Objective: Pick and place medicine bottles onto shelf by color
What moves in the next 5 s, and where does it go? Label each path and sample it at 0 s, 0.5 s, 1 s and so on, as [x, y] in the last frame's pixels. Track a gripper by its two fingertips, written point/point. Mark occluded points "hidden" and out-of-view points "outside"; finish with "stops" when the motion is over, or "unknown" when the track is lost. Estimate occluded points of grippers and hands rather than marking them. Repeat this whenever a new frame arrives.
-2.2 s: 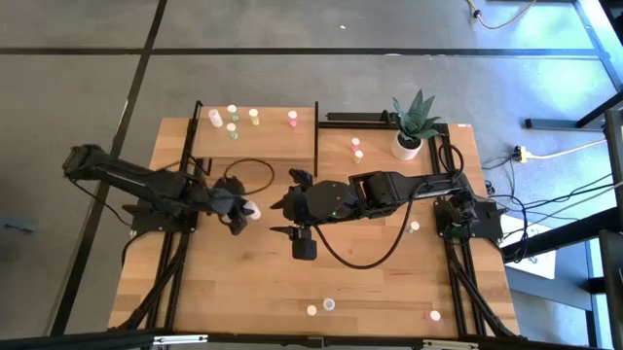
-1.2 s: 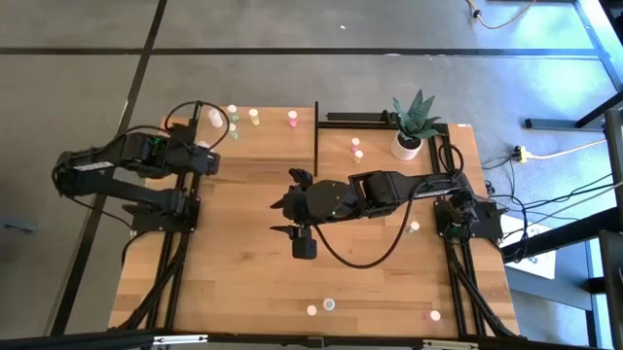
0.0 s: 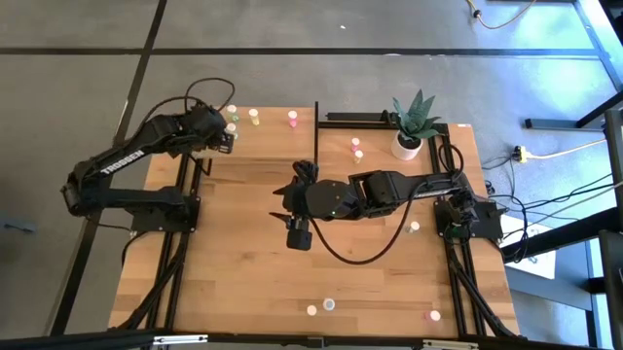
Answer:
robot's right gripper: [271, 213]/[274, 193] [271, 213]/[274, 193] [271, 213]/[274, 193] [271, 209]/[275, 190] [271, 209]/[275, 190] [271, 209]/[275, 190] [271, 209]/[275, 190] [271, 202]/[277, 183] stops

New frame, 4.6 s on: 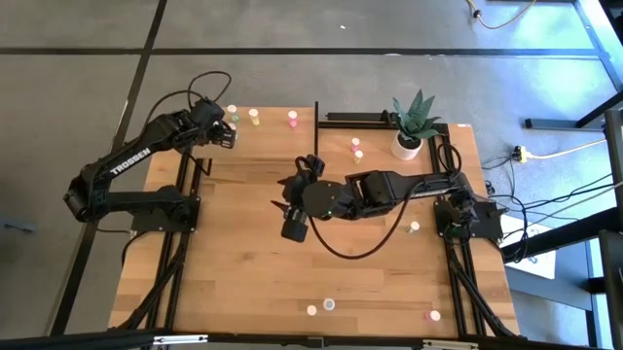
robot's left gripper: [209, 130]/[218, 132] [210, 130]/[219, 131] [209, 129]/[220, 130] [206, 128]/[221, 130] [199, 113]/[213, 117] [228, 151]/[231, 165] [230, 183]/[225, 200] [237, 200]/[232, 218] [244, 209]/[243, 226] [254, 236]/[255, 253] [259, 266]/[258, 284]
robot's right gripper: [272, 201]/[279, 183] [272, 201]/[279, 183] [272, 201]/[279, 183] [272, 201]/[279, 183] [272, 201]/[279, 183] [272, 201]/[279, 183] [272, 201]/[279, 183] [273, 211]/[278, 193] [315, 263]/[310, 245] [327, 275]/[319, 258] [325, 277]/[320, 260]

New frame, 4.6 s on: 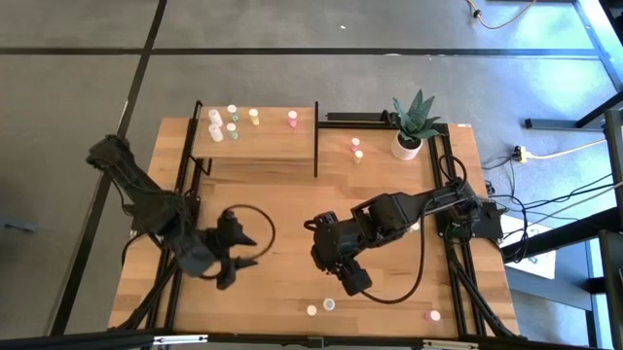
robot's left gripper: [256, 244]/[257, 261] [260, 271]/[258, 289] [272, 279]/[270, 298] [295, 293]/[293, 313] [305, 302]/[304, 321] [308, 302]/[309, 320] [312, 298]/[313, 316] stops
robot's right gripper: [329, 275]/[320, 257] [324, 277]/[320, 261] [331, 273]/[327, 256] [351, 289]/[343, 271] [355, 295]/[346, 277] stops

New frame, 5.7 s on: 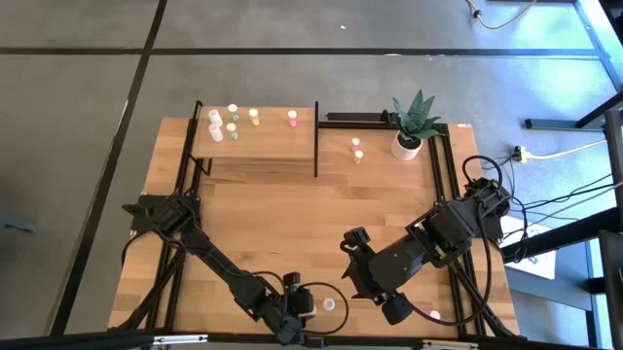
yellow bottle with white cap: [311, 310] [311, 310] [311, 308] [307, 302] [301, 272] [284, 213] [275, 176] hidden hidden hidden hidden
robot's left gripper: [312, 301]/[314, 314] [313, 303]/[314, 313] [313, 304]/[314, 312] [308, 299]/[309, 306] [303, 269]/[306, 276] [285, 208]/[289, 214] [263, 159]/[269, 162] [249, 143]/[255, 145] [251, 142]/[258, 143] [250, 136]/[256, 136] [250, 136]/[257, 137]
robot's right gripper: [353, 297]/[344, 279] [353, 297]/[344, 279] [353, 297]/[344, 279] [353, 297]/[344, 279] [353, 298]/[343, 279] [341, 278]/[335, 259] [323, 253]/[323, 233] [315, 230]/[318, 212] [315, 229]/[318, 210] [315, 229]/[318, 210] [309, 207]/[315, 190]

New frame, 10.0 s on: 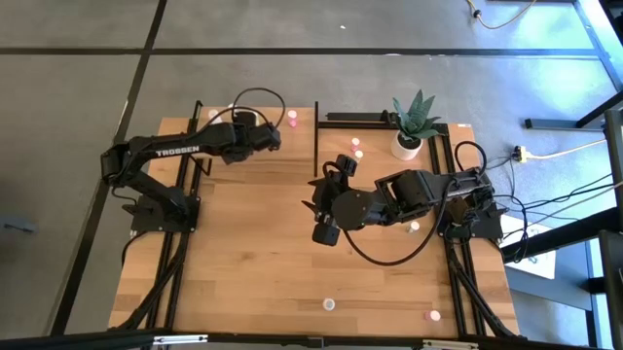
robot's left gripper: [248, 132]/[260, 133] [245, 129]/[258, 130] [253, 146]/[262, 156] [268, 209]/[268, 224] [260, 249]/[258, 264] [271, 285]/[270, 301] [303, 312]/[300, 327] [318, 303]/[315, 319] [326, 297]/[323, 313] [322, 297]/[318, 312] [327, 298]/[324, 312]
robot's right gripper: [303, 201]/[309, 183] [302, 200]/[308, 183] [301, 200]/[307, 183] [301, 201]/[307, 184] [305, 213]/[309, 195] [336, 256]/[334, 237] [355, 287]/[347, 268] [380, 292]/[374, 273] [384, 293]/[381, 273] [356, 314]/[354, 294] [352, 321]/[350, 302]

